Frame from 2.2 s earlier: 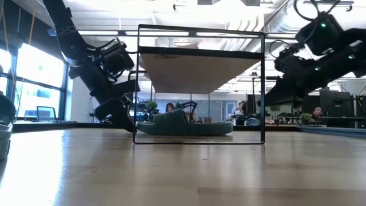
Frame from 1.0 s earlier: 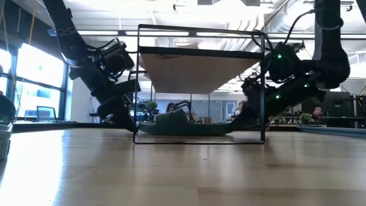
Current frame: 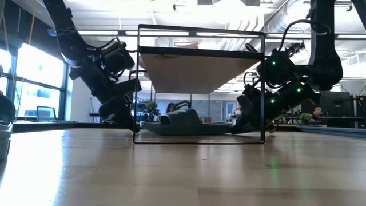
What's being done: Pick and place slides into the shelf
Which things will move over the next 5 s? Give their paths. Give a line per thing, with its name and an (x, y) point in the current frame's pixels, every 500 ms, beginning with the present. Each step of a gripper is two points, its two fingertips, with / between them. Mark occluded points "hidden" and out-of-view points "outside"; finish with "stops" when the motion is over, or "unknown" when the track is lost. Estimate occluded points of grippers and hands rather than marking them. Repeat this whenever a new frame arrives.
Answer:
robot's left gripper: (138, 132)/(138, 132) (136, 131)/(136, 131) (137, 132)/(137, 132) (142, 131)/(142, 131) (144, 127)/(144, 127) (145, 125)/(145, 125) (152, 133)/(152, 133) (148, 134)/(148, 134) (145, 133)/(145, 133) (142, 133)/(142, 133) (130, 122)/(130, 122)
robot's right gripper: (231, 133)/(231, 133) (229, 134)/(229, 134) (229, 133)/(229, 133) (229, 134)/(229, 134) (224, 131)/(224, 131) (224, 130)/(224, 130) (221, 130)/(221, 130) (219, 131)/(219, 131) (219, 130)/(219, 130) (223, 132)/(223, 132) (250, 125)/(250, 125)

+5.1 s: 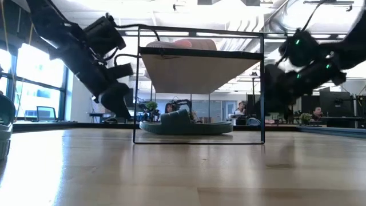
pink slide sandal: (188, 49) (188, 49) (188, 49) (188, 49) (188, 49) (188, 49) (194, 47) (197, 47) (186, 51) (184, 55) (184, 55)
robot's left gripper: (130, 118)/(130, 118) (129, 105)/(129, 105) (130, 106)/(130, 106) (130, 106)/(130, 106) (129, 107)/(129, 107) (129, 107)/(129, 107) (129, 107)/(129, 107) (127, 108)/(127, 108) (126, 105)/(126, 105) (123, 100)/(123, 100) (123, 100)/(123, 100)
robot's right gripper: (249, 111)/(249, 111) (257, 36)/(257, 36) (235, 16)/(237, 29) (208, 34)/(211, 49) (196, 34)/(200, 49) (197, 40)/(198, 43) (194, 41)/(194, 41) (187, 29)/(187, 29) (184, 46)/(184, 46) (184, 50)/(184, 50) (186, 51)/(186, 51)

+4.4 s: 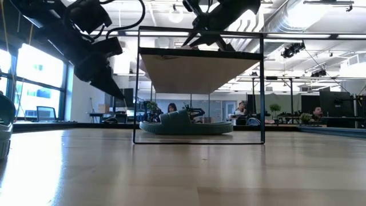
robot's left gripper: (124, 99)/(124, 99) (123, 100)/(123, 100) (123, 100)/(123, 100) (123, 100)/(123, 100) (122, 96)/(122, 96) (83, 31)/(83, 31) (39, 22)/(39, 22) outside outside outside outside
robot's right gripper: (183, 49)/(183, 49) (186, 51)/(186, 51) (185, 48)/(188, 53) (190, 47)/(198, 57) (208, 23)/(215, 34) (230, 6)/(232, 17) (240, 18)/(239, 25) (247, 11)/(243, 19) (250, 7)/(245, 16) stops

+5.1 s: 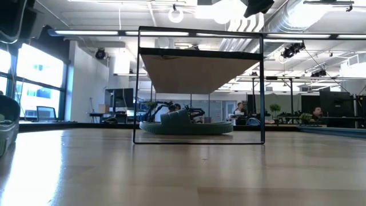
green slide sandal: (6, 125) (21, 89) (65, 72) (84, 95) (95, 114) (92, 122) stops
robot's left gripper: outside (21, 86)/(21, 86) (64, 66)/(64, 66) (77, 84)/(77, 84) (88, 100)/(88, 100) (86, 99)/(91, 103) (92, 78)/(94, 80) (81, 94)/(74, 93) (78, 124)/(77, 124) (99, 134)/(99, 134) (123, 135)/(123, 135)
robot's right gripper: (249, 8)/(245, 17) (247, 9)/(244, 17) (250, 11)/(246, 19) (252, 12)/(247, 20) (253, 13)/(248, 21) (253, 13)/(248, 21) (254, 14)/(249, 21) stops

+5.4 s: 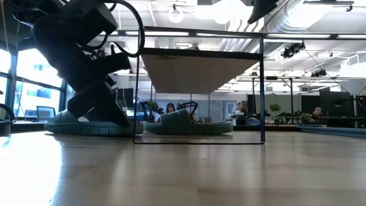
green slide sandal: (92, 123) (92, 123) (92, 123) (92, 123) (92, 123) (92, 123) (92, 123) (94, 123) (99, 123) (113, 122) (132, 122)
robot's left gripper: (130, 127)/(130, 127) (126, 115)/(126, 115) (80, 83)/(80, 83) (80, 91)/(80, 91) (85, 97)/(85, 97) (76, 108)/(77, 107) (68, 115)/(75, 108) (69, 118)/(76, 110) (73, 112)/(77, 106) (85, 107)/(85, 106) (98, 109)/(98, 108)

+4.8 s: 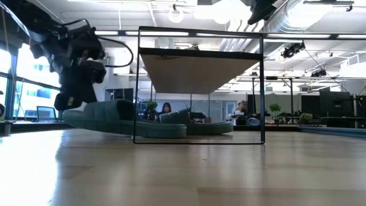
green slide sandal: (123, 121) (145, 124) (165, 124) (170, 124) (170, 121) (169, 121) (169, 124) stops
robot's left gripper: (95, 104)/(96, 104) (115, 114)/(115, 113) (135, 114)/(135, 113) (139, 112)/(139, 112) (142, 98)/(142, 97) (138, 105)/(138, 104) (137, 110)/(139, 103) (134, 110)/(132, 106) (121, 116)/(117, 113) (78, 115)/(77, 114) (89, 122)/(89, 122)
robot's right gripper: (254, 15)/(250, 24) (254, 15)/(250, 24) (254, 15)/(250, 24) (256, 21)/(252, 28) (279, 3)/(277, 10) (284, 80)/(284, 82) (270, 97)/(270, 97) (269, 110)/(269, 110) (269, 110)/(269, 110) (264, 105)/(264, 105) (263, 117)/(263, 117)

